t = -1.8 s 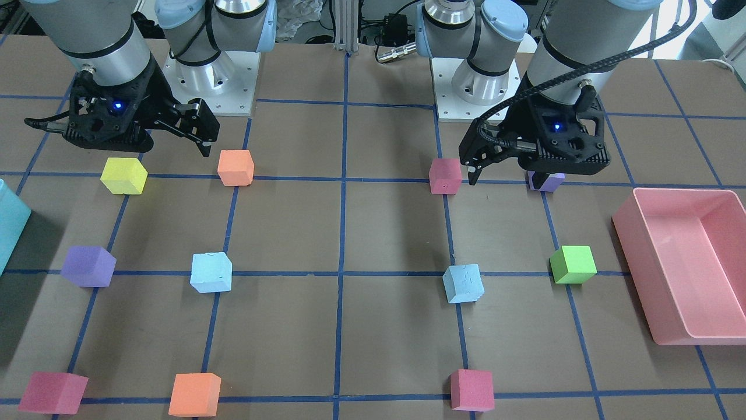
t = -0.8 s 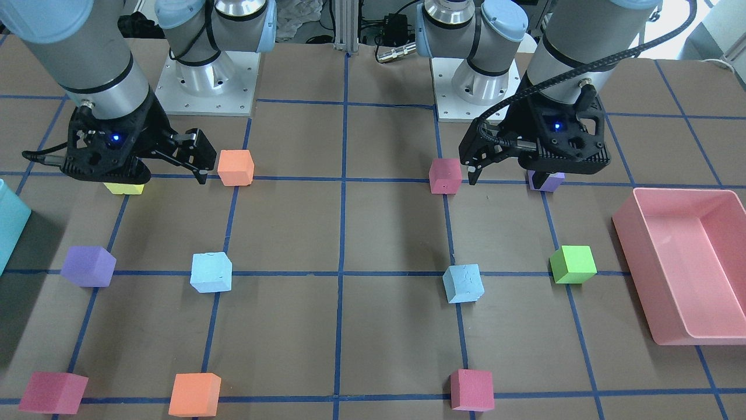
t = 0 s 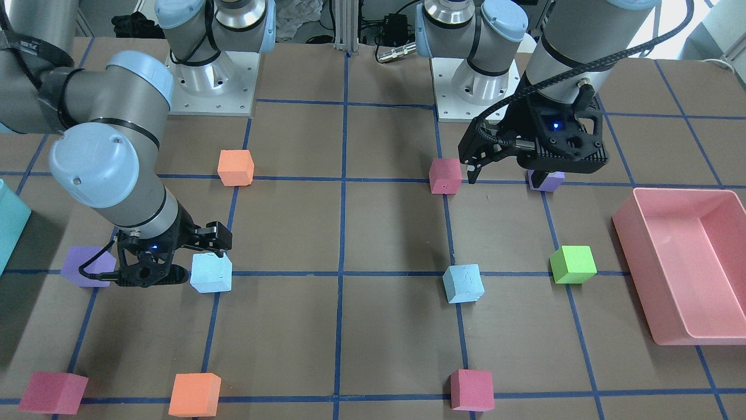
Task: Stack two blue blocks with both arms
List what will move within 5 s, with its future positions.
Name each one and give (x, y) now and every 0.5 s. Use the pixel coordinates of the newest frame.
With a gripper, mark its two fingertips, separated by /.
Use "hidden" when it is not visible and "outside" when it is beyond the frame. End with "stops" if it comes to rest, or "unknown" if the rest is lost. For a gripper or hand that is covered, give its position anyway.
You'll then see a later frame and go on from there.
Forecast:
light blue block: (211, 272) (211, 272) (211, 272) (211, 275) (211, 281) (237, 299) (282, 326) (314, 342) (324, 340) (333, 339) (335, 338)
robot's left gripper: (530, 184)/(472, 181) (530, 184)/(472, 180) (530, 185)/(472, 181) (529, 202)/(473, 198) (517, 241)/(466, 237) (504, 263)/(457, 260) (492, 278)/(449, 275) (489, 279)/(447, 277) (488, 284)/(447, 282) (478, 287)/(454, 286) (483, 297)/(461, 296)
robot's right gripper: (220, 254)/(169, 256) (231, 258)/(184, 264) (233, 268)/(187, 273) (235, 264)/(192, 268) (230, 267)/(203, 270) (235, 290)/(205, 291) (293, 321)/(263, 320) (332, 336)/(304, 334) (347, 332)/(321, 331) (352, 330)/(326, 329) (355, 330)/(320, 328)

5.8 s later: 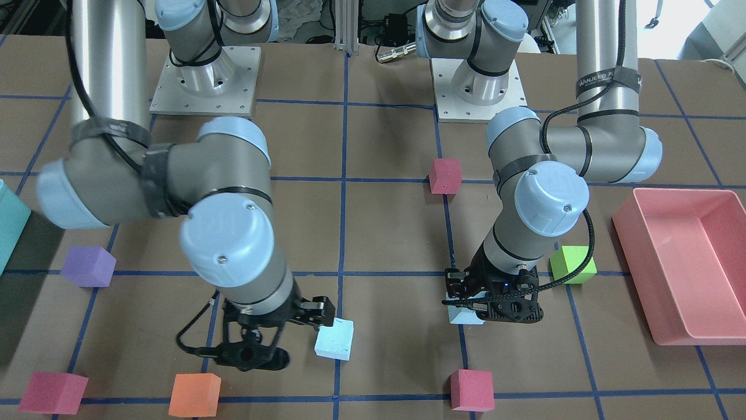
light blue block: (465, 306) (418, 315) (371, 324) (345, 328) (338, 329) stops
robot's left gripper: (481, 304)/(458, 303) (445, 313)/(421, 312) (387, 324)/(362, 324) (358, 329)/(333, 328) (352, 329)/(327, 328) (350, 330)/(326, 329) (355, 331)/(312, 329) (378, 320)/(325, 316) (481, 256)/(422, 250) (533, 177)/(475, 175) (544, 151)/(488, 150)
robot's right gripper: (317, 325)/(265, 320) (223, 265)/(163, 262) (210, 199)/(151, 195) (218, 185)/(159, 183) (224, 173)/(167, 174) (216, 165)/(159, 164) (210, 162)/(152, 161) stops

